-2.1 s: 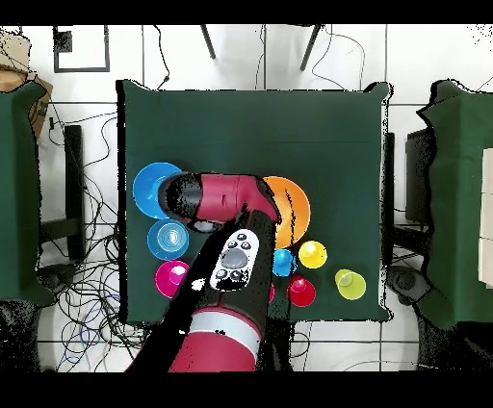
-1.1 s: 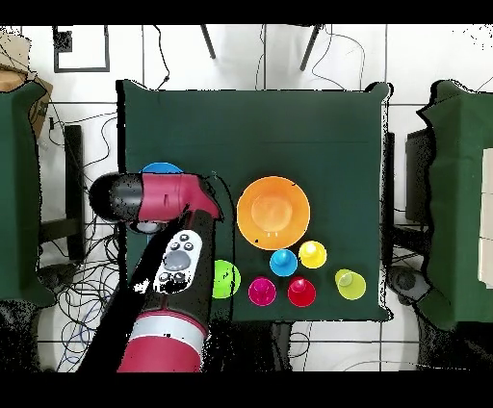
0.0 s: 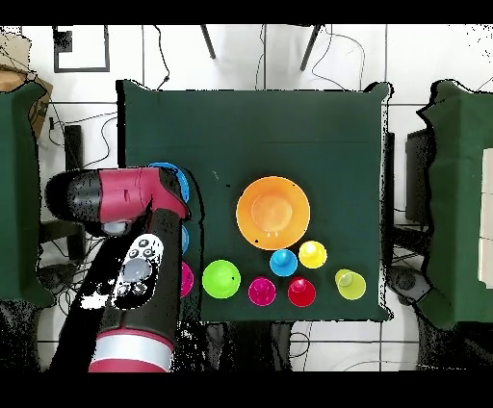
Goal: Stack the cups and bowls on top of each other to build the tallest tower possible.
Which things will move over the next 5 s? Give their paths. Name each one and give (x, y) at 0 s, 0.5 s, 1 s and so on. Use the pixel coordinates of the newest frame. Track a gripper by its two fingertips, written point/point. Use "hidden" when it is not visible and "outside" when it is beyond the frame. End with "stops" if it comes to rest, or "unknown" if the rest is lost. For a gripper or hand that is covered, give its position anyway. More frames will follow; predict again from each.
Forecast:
gripper: (146, 211)/(162, 211) (162, 214)/(178, 215) (210, 224)/(226, 228) (258, 236)/(275, 241) (280, 238)/(296, 243) (281, 242)/(297, 246) (287, 241)/(303, 246) (294, 243)/(310, 247) (290, 240)/(306, 244) (289, 238)/(305, 241) (295, 236)/(310, 241)

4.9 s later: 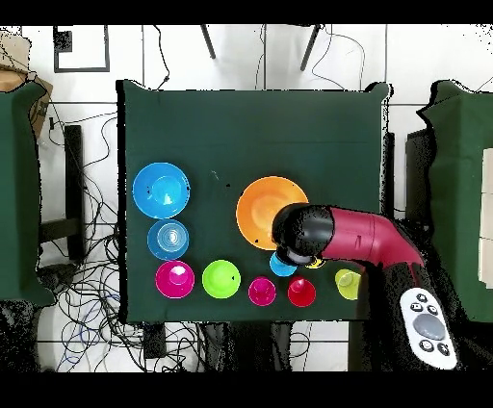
gripper: (293, 236)/(309, 240) (293, 244)/(309, 249) (289, 258)/(305, 262) (283, 268)/(298, 271) (273, 274)/(288, 276) (266, 276)/(282, 278) (263, 285)/(278, 287) (263, 288)/(279, 289) (258, 291)/(274, 291) (249, 298)/(264, 296) (248, 301)/(262, 300)

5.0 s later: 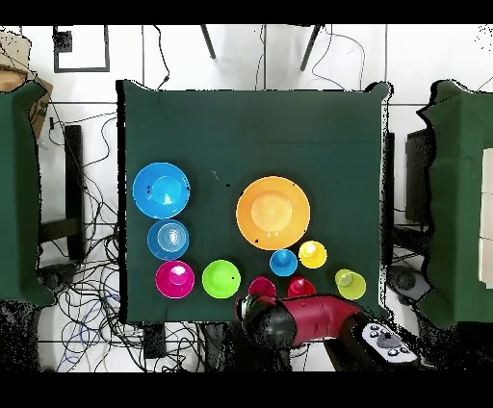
pink cup: (262, 291) (265, 291) (270, 291) (273, 289) (273, 288) (276, 286) (277, 283) (275, 281) (273, 280) hidden hidden
red cup: (301, 292) (301, 292) (301, 292) (304, 292) (306, 292) (310, 293) (315, 296) hidden hidden hidden hidden
gripper: (247, 300)/(261, 299) (253, 303)/(267, 302) (263, 303)/(277, 301) (271, 300)/(285, 299) (271, 300)/(285, 298) (274, 298)/(288, 297) (274, 293)/(288, 292) (270, 287)/(284, 286) (270, 282)/(285, 281) (274, 272)/(289, 272) (273, 270)/(289, 269)

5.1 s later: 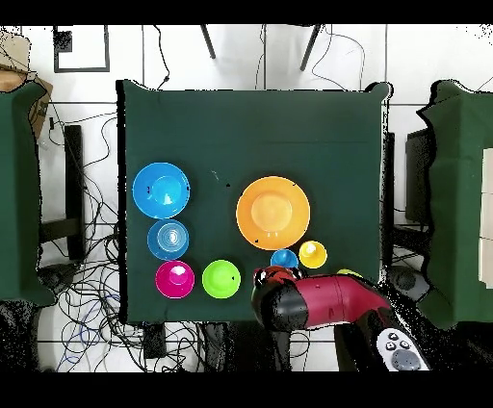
gripper: (271, 270)/(287, 269) (271, 273)/(287, 272) (271, 273)/(287, 273) (270, 272)/(285, 271) (269, 266)/(285, 265) (266, 261)/(281, 260) (265, 256)/(280, 255) (266, 254)/(281, 253) (262, 251)/(277, 250) (251, 251)/(266, 250) (248, 253)/(263, 252)

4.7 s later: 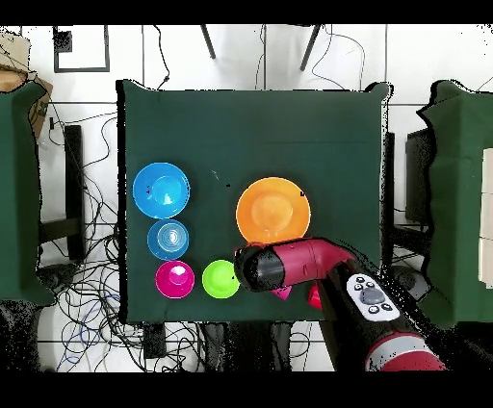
gripper: (249, 253)/(264, 251) (248, 253)/(263, 252) (250, 251)/(265, 249) (256, 244)/(271, 243) (260, 244)/(275, 244) (261, 244)/(276, 243) (266, 246)/(281, 246) (270, 254)/(285, 254) (269, 256)/(284, 257) (269, 257)/(284, 257) (265, 262)/(280, 262)

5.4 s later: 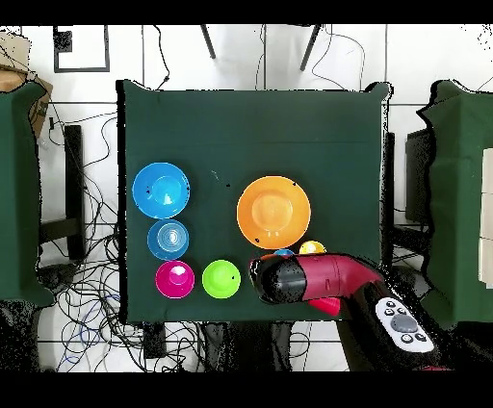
gripper: (263, 267)/(278, 267) (263, 268)/(278, 268) (263, 270)/(278, 270) (261, 274)/(275, 274) (257, 283)/(271, 282) (261, 284)/(276, 283) (271, 274)/(285, 274) (274, 268)/(289, 267) (274, 268)/(290, 268) (272, 273)/(287, 272) (268, 279)/(283, 278)

